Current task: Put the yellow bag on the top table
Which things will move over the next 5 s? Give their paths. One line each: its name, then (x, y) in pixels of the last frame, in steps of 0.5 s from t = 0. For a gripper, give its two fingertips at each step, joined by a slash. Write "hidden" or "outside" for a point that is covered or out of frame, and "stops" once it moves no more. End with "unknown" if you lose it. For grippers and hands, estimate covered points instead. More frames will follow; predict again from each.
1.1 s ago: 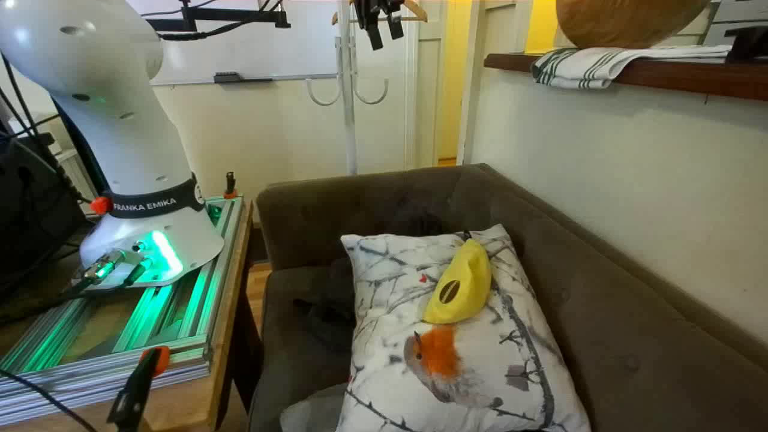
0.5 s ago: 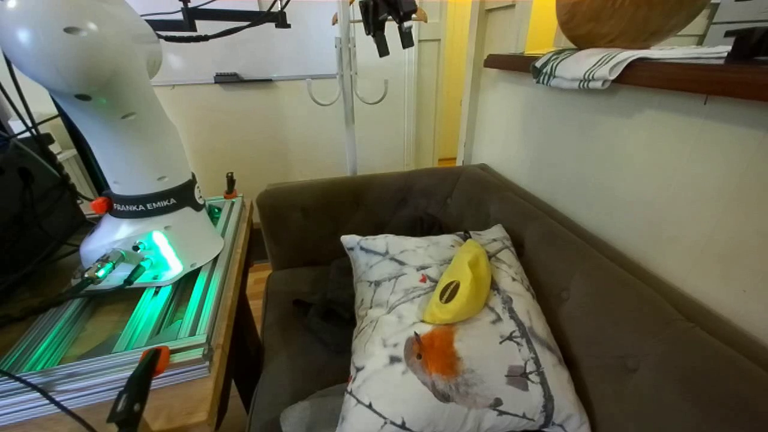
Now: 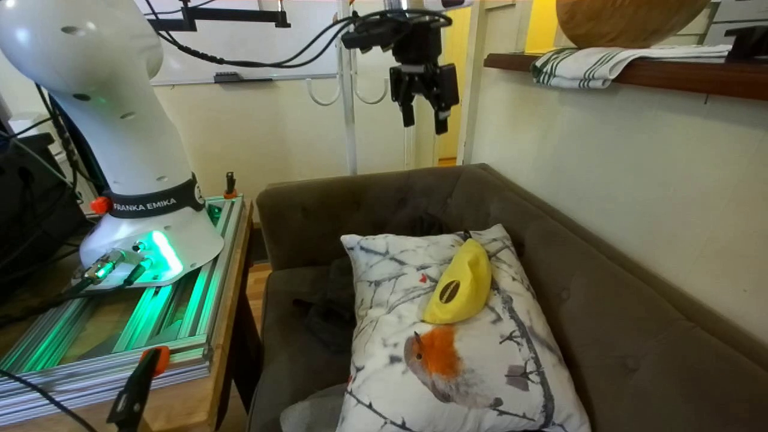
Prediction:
yellow bag: (461, 286) (461, 286) (461, 286) (461, 286) (460, 286) (460, 287) (461, 288) (465, 289) (464, 265) (468, 230) (475, 194)
gripper: (442, 132)/(412, 126) (447, 150)/(416, 142) (467, 186)/(435, 174) (480, 252)/(448, 231) (484, 267)/(453, 245) (486, 275)/(454, 252) (494, 293)/(465, 275) (489, 286)/(477, 278) (485, 256)/(480, 252) (495, 210)/(491, 205) (516, 138)/(512, 132)

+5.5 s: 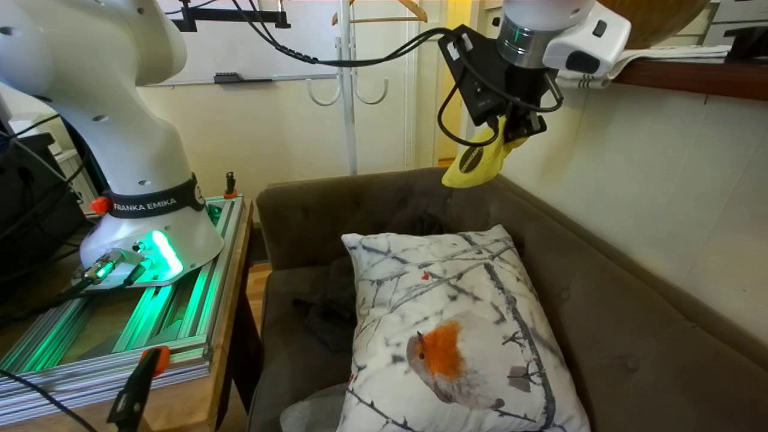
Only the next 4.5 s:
yellow bag: (482, 156) (560, 94) (665, 5) (720, 9) (755, 28) hidden hidden hidden hidden hidden
gripper: (507, 143)/(504, 137) (593, 64)/(588, 58) outside outside outside outside outside outside outside outside

